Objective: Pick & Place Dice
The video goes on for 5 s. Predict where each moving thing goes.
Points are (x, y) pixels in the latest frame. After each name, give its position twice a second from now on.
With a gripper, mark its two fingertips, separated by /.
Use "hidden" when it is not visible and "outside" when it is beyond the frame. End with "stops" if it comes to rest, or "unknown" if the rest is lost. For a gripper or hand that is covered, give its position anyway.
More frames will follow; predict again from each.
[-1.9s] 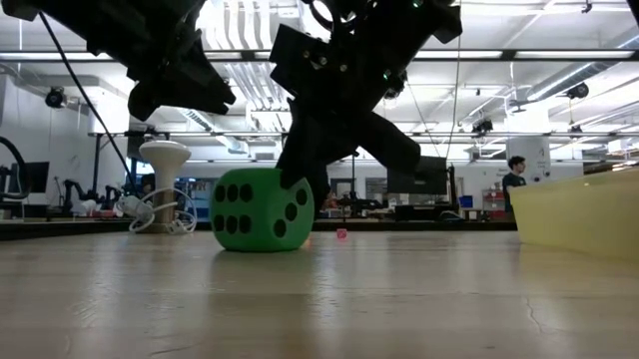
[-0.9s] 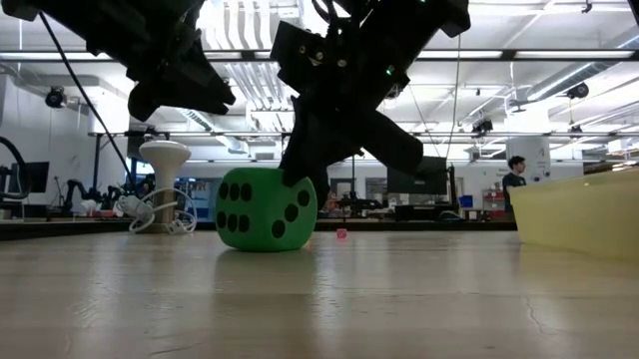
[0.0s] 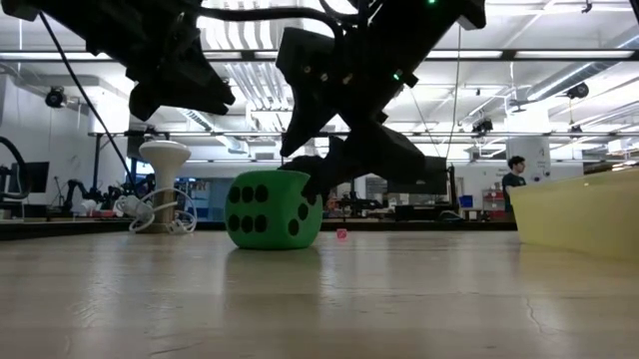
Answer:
large green foam die: (274, 209) (274, 209) (274, 210) (277, 210) (281, 210) (286, 210) (315, 197) (345, 183) (380, 168) (425, 151) (522, 113)
robot's right gripper: (307, 190)/(287, 154) (293, 189)/(271, 152) (296, 207)/(272, 176) (297, 209)/(285, 192) (301, 213)/(299, 209) (298, 206)/(298, 205) (322, 184)/(322, 184) (355, 169)/(355, 169) (386, 130)/(386, 130) (429, 107)/(429, 107) (519, 64)/(519, 64)

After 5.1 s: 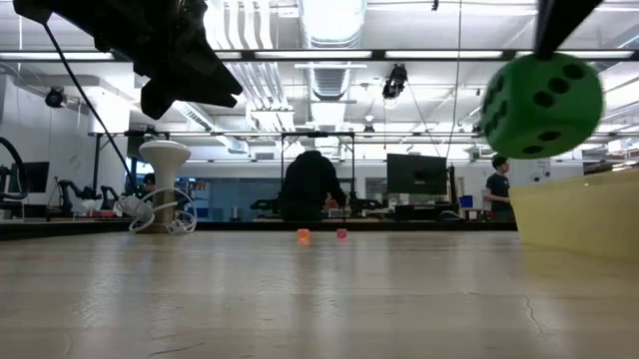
large green foam die: (541, 106) (607, 146) (606, 172) (607, 192) (607, 192) (606, 193) (603, 196) (597, 198) (593, 202) (595, 206) (603, 207)
robot's right gripper: (539, 59)/(539, 59) (616, 92)/(616, 92) (632, 114)/(632, 114) (636, 112)/(636, 112) (613, 119)/(612, 119) (623, 131)/(623, 131) (601, 157)/(601, 157) (582, 145)/(582, 145) (577, 162)/(577, 162) (592, 178)/(592, 178) (585, 155)/(585, 155)

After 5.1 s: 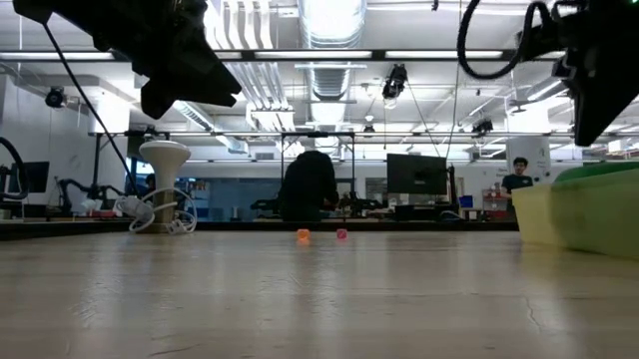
robot's left gripper: (236, 102)/(240, 90) (236, 102)/(240, 90) (236, 102)/(240, 90) (235, 101)/(240, 89) (222, 100)/(221, 83) (108, 55)/(93, 31) outside outside outside outside outside
robot's right gripper: (583, 147)/(583, 147) outside outside outside (487, 1)/(485, 3) (450, 17)/(443, 26) (463, 75)/(455, 77) (469, 90)/(460, 90) (475, 109)/(465, 106) (468, 105)/(459, 101) (470, 106)/(460, 103)

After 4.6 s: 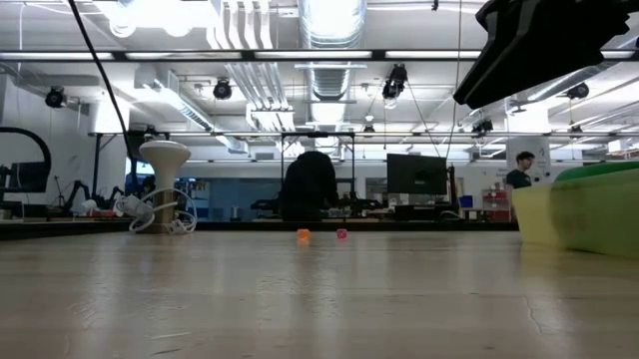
large green foam die: hidden hidden hidden hidden (2, 204) (8, 204) (6, 206) (4, 206) (6, 206) (30, 206) (82, 206)
robot's left gripper: outside outside outside outside outside outside outside outside outside outside (90, 211)/(90, 211)
robot's right gripper: (469, 105)/(459, 101) (473, 107)/(462, 104) (478, 110)/(466, 107) (479, 111)/(467, 108) (486, 113)/(472, 111) (474, 101)/(460, 100) (476, 102)/(461, 101) (485, 105)/(468, 105) stops

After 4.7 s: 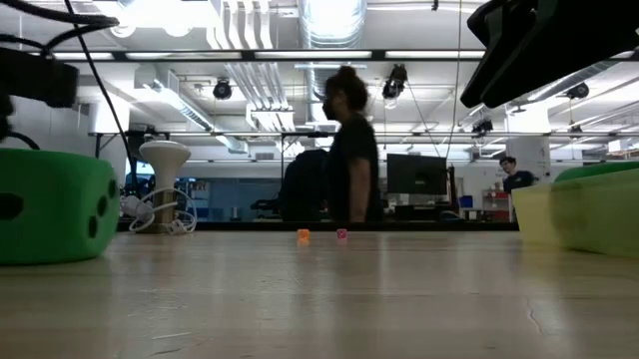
large green foam die: (45, 206) (106, 206) (168, 206) (205, 205) (205, 205) (237, 205) (233, 206) (230, 206) (247, 207) (270, 207) (298, 205)
robot's left gripper: outside (150, 200)/(151, 200) (195, 177)/(196, 176) (139, 153)/(138, 149) (111, 188)/(110, 186) (151, 191)/(151, 188) (155, 180)/(154, 177) (161, 175)/(160, 171) (158, 176)/(157, 172) (146, 175)/(144, 172) (133, 178)/(131, 175)
robot's right gripper: (485, 104)/(467, 104) (483, 102)/(466, 102) (433, 40)/(418, 46) (379, 26)/(350, 23) (306, 8)/(292, 2) (309, 50)/(292, 42) (267, 136)/(252, 104) (257, 200)/(237, 162) (257, 228)/(247, 210) (256, 221)/(253, 215) (311, 169)/(309, 166)

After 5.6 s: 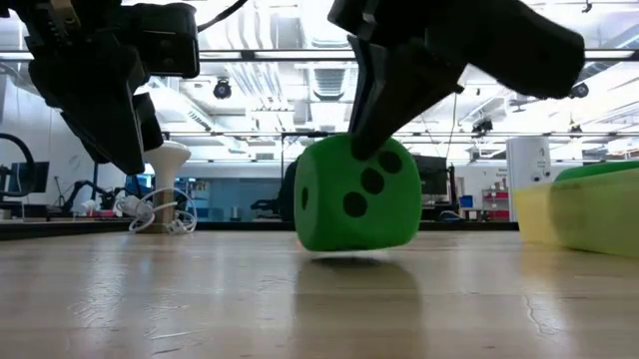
large green foam die: (357, 193) (395, 157) (522, 92) (604, 80) (631, 111) (635, 144) (635, 177) (633, 193) stops
robot's left gripper: (138, 174)/(136, 171) (144, 175)/(142, 172) (280, 80)/(280, 76) (313, 32)/(313, 28) (312, 52)/(312, 49) (308, 51)/(308, 48) (308, 51)/(308, 48) (307, 50)/(307, 46) (305, 55)/(305, 51) stops
robot's right gripper: (357, 149)/(357, 148) (392, 110)/(392, 110) (507, 30)/(507, 30) (623, 9)/(623, 9) outside outside outside outside outside outside outside

